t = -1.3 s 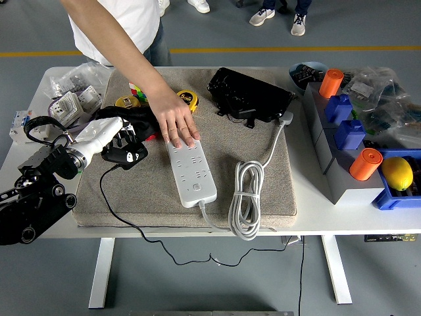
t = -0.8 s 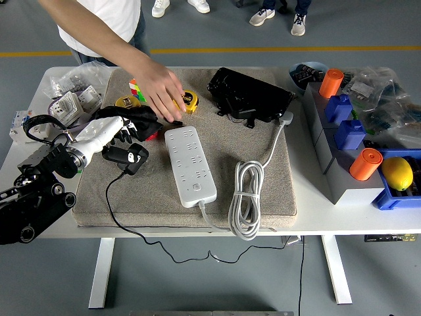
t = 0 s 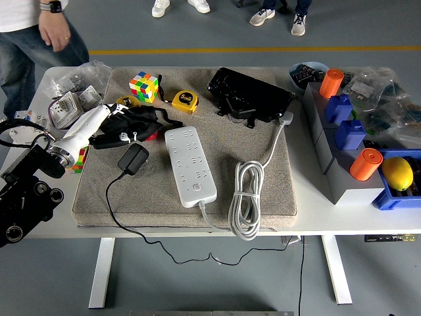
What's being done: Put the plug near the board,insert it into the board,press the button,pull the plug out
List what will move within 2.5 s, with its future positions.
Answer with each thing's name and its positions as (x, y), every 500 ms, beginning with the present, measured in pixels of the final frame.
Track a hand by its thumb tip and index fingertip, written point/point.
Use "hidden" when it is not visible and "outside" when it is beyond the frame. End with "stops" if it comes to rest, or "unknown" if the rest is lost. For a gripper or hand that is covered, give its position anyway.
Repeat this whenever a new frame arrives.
left robot hand: (134, 136)/(128, 109) (107, 114)/(96, 100) (88, 110)/(76, 100) (86, 108)/(74, 99) (81, 106)/(71, 98) (79, 102)/(69, 95)

